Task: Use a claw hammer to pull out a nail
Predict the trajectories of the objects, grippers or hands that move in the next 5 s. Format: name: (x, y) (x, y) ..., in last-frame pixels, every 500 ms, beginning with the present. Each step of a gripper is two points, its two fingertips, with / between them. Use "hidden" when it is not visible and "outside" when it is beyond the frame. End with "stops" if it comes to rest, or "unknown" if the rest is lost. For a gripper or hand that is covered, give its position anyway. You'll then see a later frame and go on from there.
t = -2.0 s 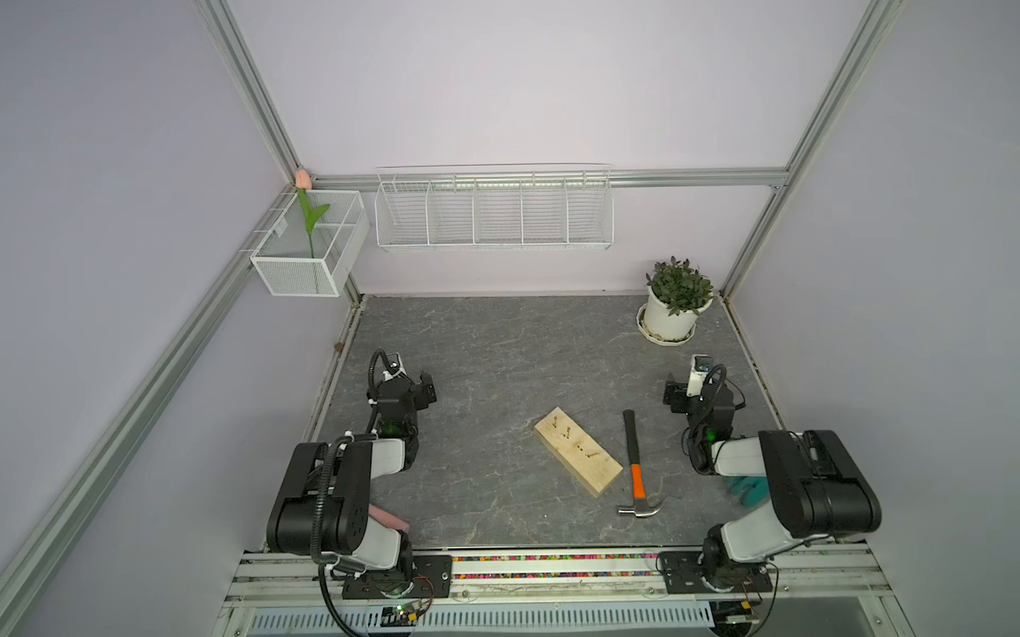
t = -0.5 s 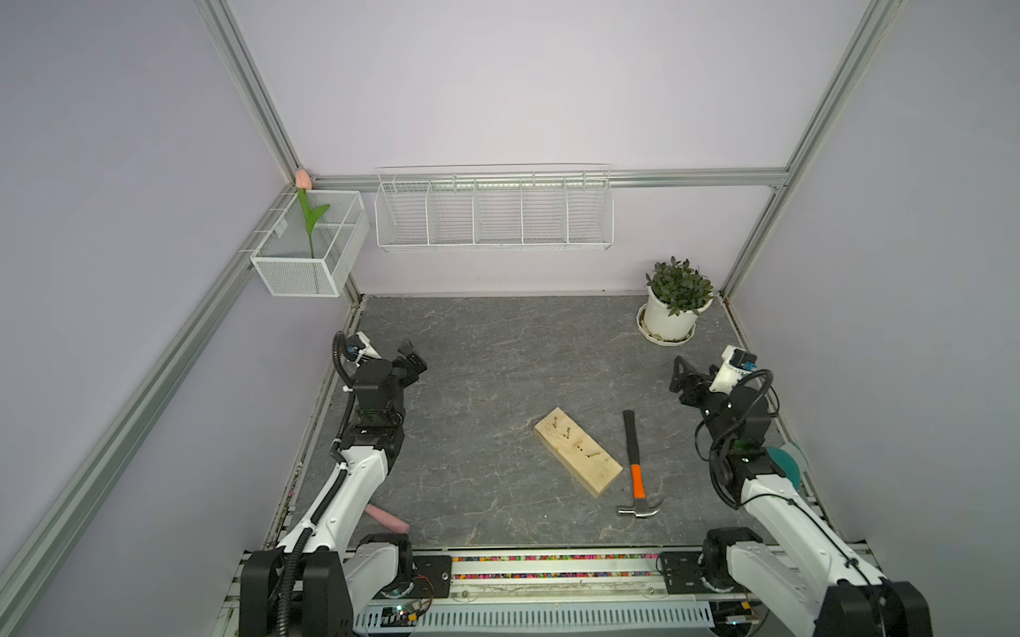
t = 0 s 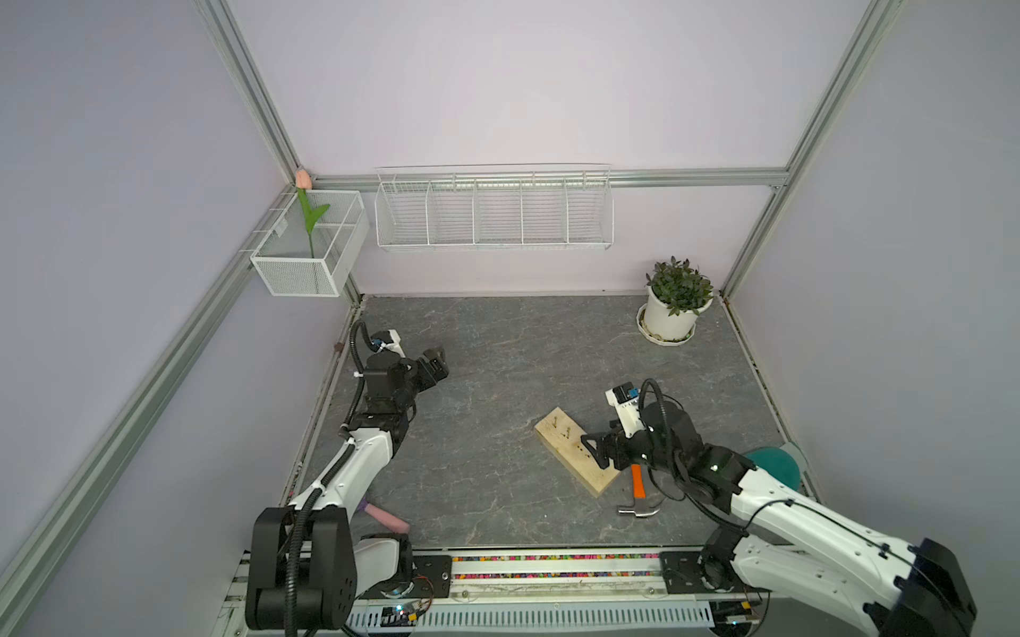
wooden block with nails: (579, 451) (579, 451) (566, 441) (546, 427) (537, 421) (531, 418) stops
orange and black claw hammer: (636, 468) (636, 468) (636, 468) (636, 468) (636, 468) (636, 468) (636, 468) (636, 468) (641, 465) (634, 447) (630, 433)
small metal nail: (593, 455) (593, 455) (580, 444) (563, 424) (554, 415) (549, 410) (547, 406) (547, 406) (547, 406) hidden hidden
robot's left gripper: (410, 365)/(442, 350) (488, 364)/(514, 360) (490, 375)/(515, 371) (460, 393)/(485, 383) (474, 399)/(486, 392) (488, 398)/(495, 394) (483, 400)/(493, 393) (470, 390)/(489, 382) (485, 381)/(506, 380) (540, 389)/(557, 394) (607, 410)/(621, 419)
robot's right gripper: (583, 438)/(610, 424) (595, 481)/(625, 477) (575, 470)/(603, 469) (558, 433)/(582, 428) (568, 432)/(582, 430) (562, 417)/(573, 417) (576, 416)/(600, 415) (620, 433)/(648, 431) (624, 428)/(632, 427) (613, 398)/(620, 396) (624, 394)/(631, 392)

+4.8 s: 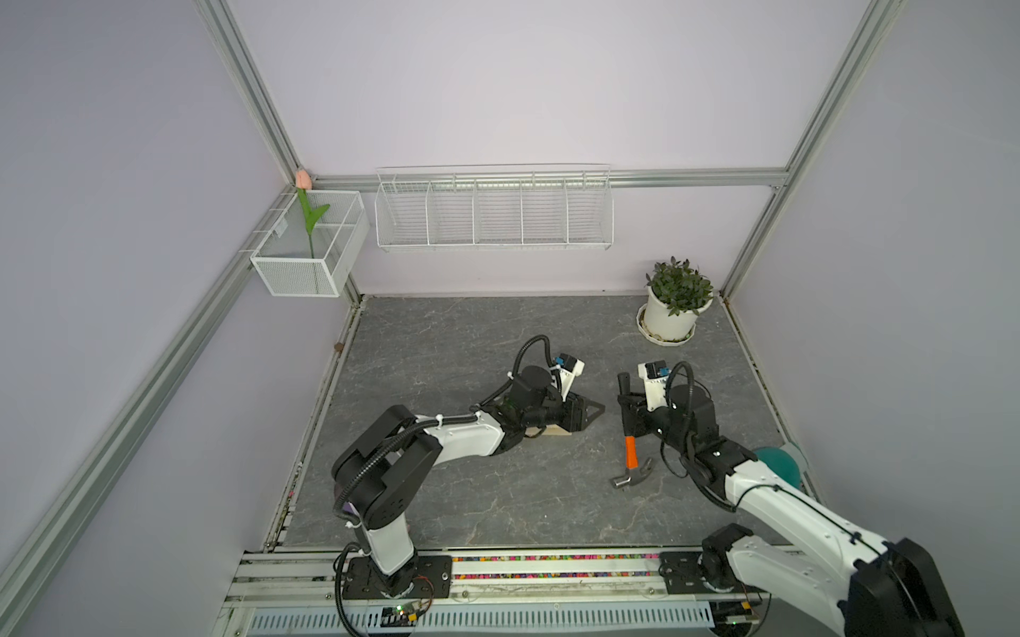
orange and black claw hammer: (630, 436) (630, 428) (628, 426) (629, 421) (627, 417) (624, 418) (616, 423) (612, 425) (636, 428) (655, 427) (645, 411)
robot's left gripper: (590, 403)/(604, 410) (613, 412)/(627, 421) (629, 416)/(638, 424) (634, 417)/(636, 420) (632, 408)/(634, 411) (628, 406)/(630, 409) (616, 416)/(618, 419) (618, 421)/(618, 424) (606, 395)/(612, 407) (612, 397)/(625, 415) (637, 403)/(653, 425)
robot's right gripper: (619, 397)/(626, 395) (629, 392)/(636, 391) (630, 392)/(638, 391) (629, 387)/(642, 385) (623, 395)/(645, 380) (620, 406)/(640, 389) (631, 392)/(648, 380) (617, 382)/(622, 377) (636, 382)/(641, 381) (671, 386)/(678, 388) (657, 369)/(664, 372)

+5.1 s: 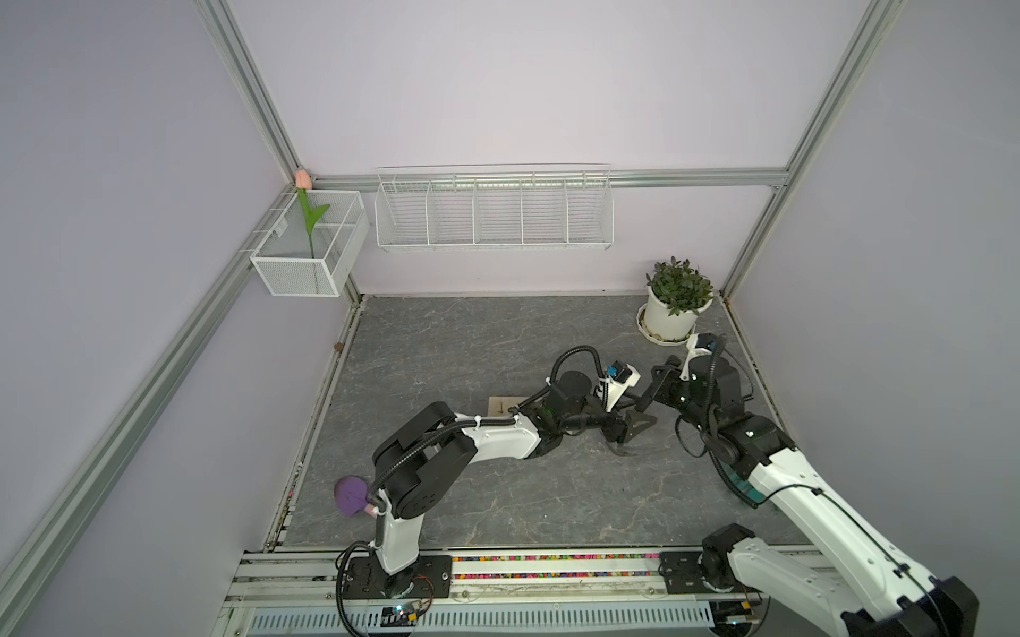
orange and black claw hammer: (642, 408) (637, 408) (607, 401) (612, 403) (616, 406) (627, 407) (642, 407) (639, 403) (583, 394) (560, 387) (554, 387)
robot's left gripper: (641, 401)/(656, 422) (645, 409)/(647, 412) (615, 407)/(618, 412) (627, 418)/(627, 424) (631, 419)/(630, 424) (624, 399)/(625, 418) (558, 358)/(581, 373) (482, 367)/(511, 366) (470, 386)/(493, 379) (467, 396)/(482, 389) (476, 399)/(487, 394)
robot's right gripper: (654, 368)/(661, 371) (649, 367)/(656, 369) (633, 371)/(650, 371) (631, 377)/(635, 359) (616, 376)/(618, 364) (619, 372)/(622, 368) (642, 369)/(652, 369) (634, 364)/(645, 363) (570, 339)/(581, 336) (548, 339)/(558, 336) (543, 344)/(553, 341)

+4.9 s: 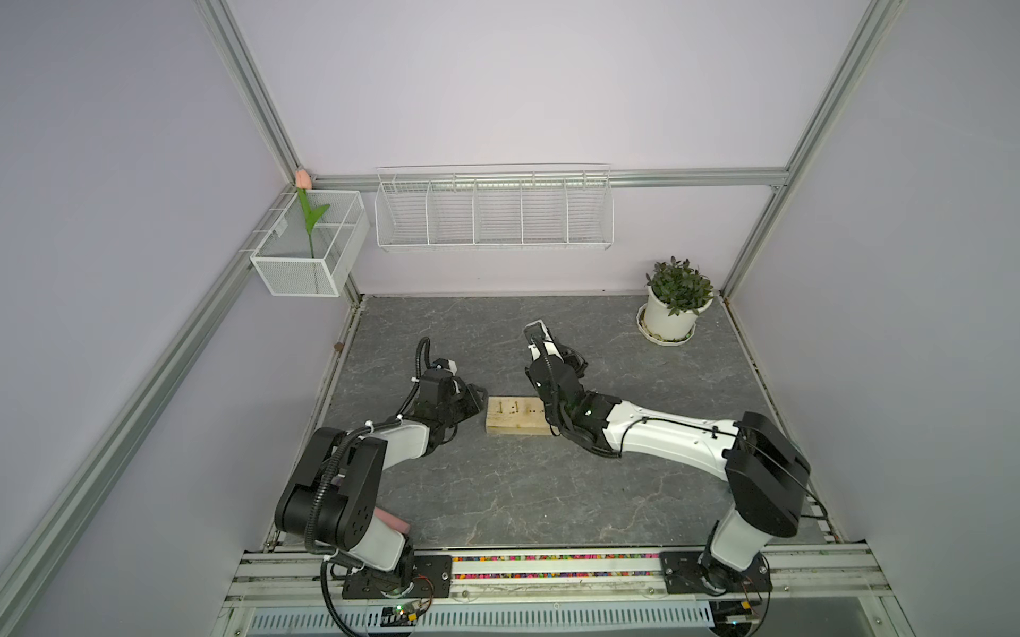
orange and black claw hammer: (555, 387) (550, 385) (551, 385) (563, 384) (575, 380) (585, 379) (592, 389) (595, 400) (600, 398) (608, 397) (616, 397)
robot's left gripper: (474, 399)/(486, 393) (481, 400)/(490, 395) (485, 400)/(493, 396) (489, 399)/(497, 395) (490, 397)/(498, 393) (491, 395)/(498, 392) (490, 395)/(497, 392) (494, 399)/(502, 396) (478, 407)/(489, 403) (516, 443)/(527, 444) (549, 443)/(559, 444)
robot's right gripper: (545, 343)/(555, 340) (538, 344)/(548, 340) (542, 344)/(552, 342) (563, 341)/(573, 341) (579, 339)/(589, 341) (593, 341)/(602, 344) (612, 347)/(619, 352) (603, 362)/(609, 366) (605, 359)/(612, 361) (614, 352)/(621, 354) (622, 349)/(629, 351)

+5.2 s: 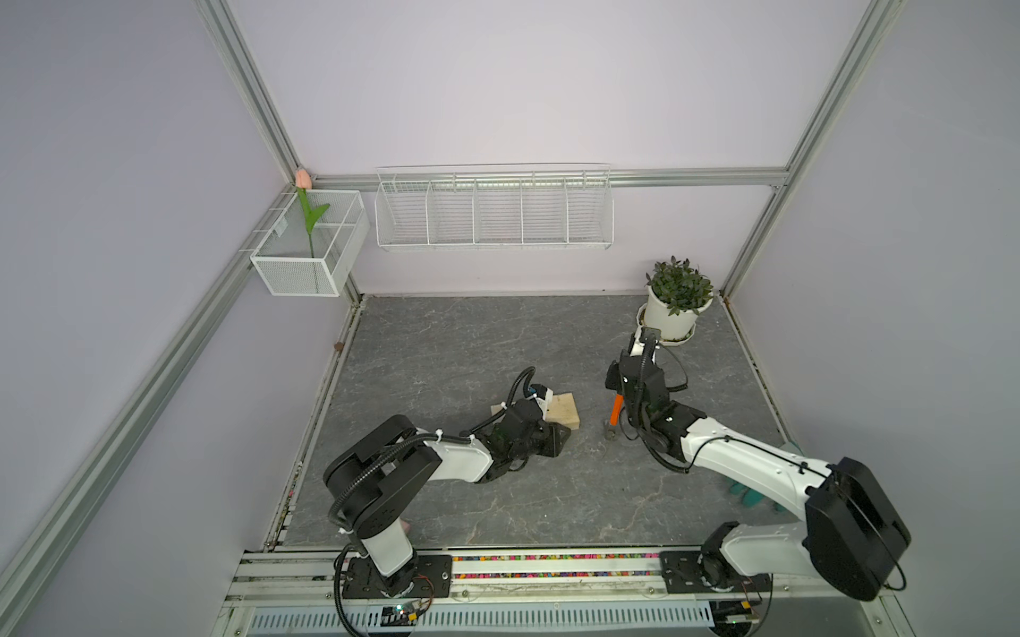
orange and black claw hammer: (618, 397) (625, 398) (626, 396) (627, 395) (631, 397) (634, 400) (639, 404) stops
robot's left gripper: (559, 432)/(570, 433) (593, 437)/(601, 443) (606, 452)/(616, 464) (611, 454)/(613, 457) (612, 456)/(613, 457) (616, 448)/(617, 449) (554, 408)/(555, 408) (461, 399)/(462, 399) (461, 416)/(462, 416) (453, 416)/(468, 413) (529, 387)/(550, 391)
robot's right gripper: (624, 352)/(631, 353) (630, 352)/(638, 354) (631, 350)/(638, 351) (631, 350)/(638, 352) (635, 353)/(642, 354) (636, 354)/(643, 356) (642, 361)/(649, 362) (633, 367)/(640, 368) stops

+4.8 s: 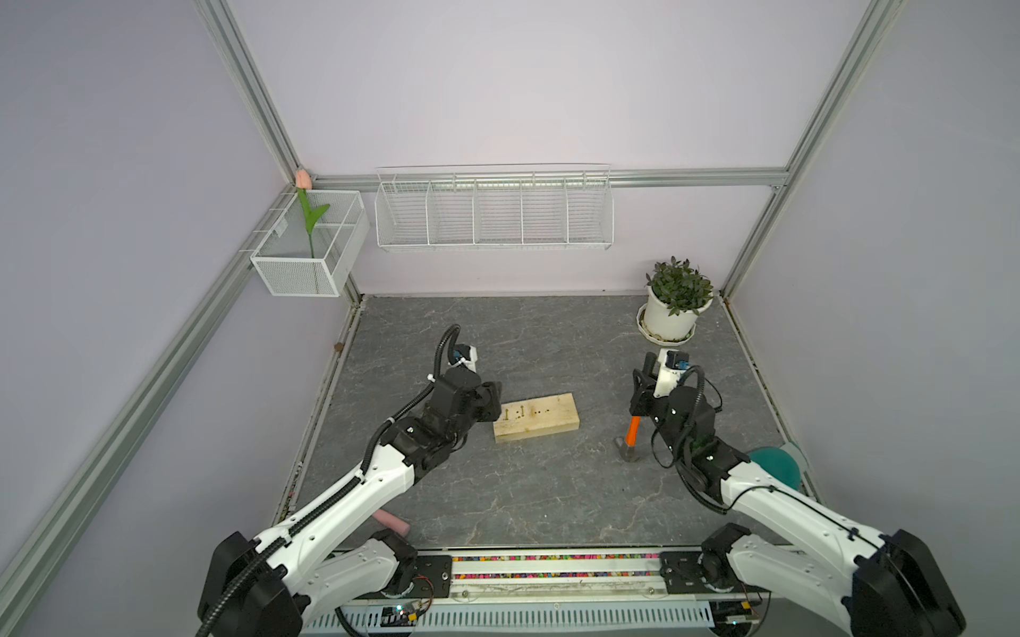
orange and black claw hammer: (637, 411) (636, 407) (635, 406) (627, 403) (615, 403) (610, 403) (618, 401) (631, 401) (638, 402) (629, 404) (626, 410)
robot's left gripper: (479, 387)/(499, 385) (590, 402)/(612, 413) (617, 405)/(635, 418) (633, 411)/(634, 412) (602, 411)/(605, 413) (607, 416)/(609, 419) (593, 390)/(600, 397) (604, 397)/(620, 412) (623, 401)/(639, 417) (634, 408)/(636, 410) (625, 413)/(627, 416)
robot's right gripper: (635, 371)/(642, 371) (636, 366)/(642, 367) (635, 365)/(640, 366) (637, 360)/(642, 361) (635, 351)/(643, 348) (610, 362)/(611, 356) (619, 361)/(623, 359) (643, 369)/(652, 369) (640, 359)/(649, 360) (634, 361)/(645, 363) (640, 367)/(668, 369)

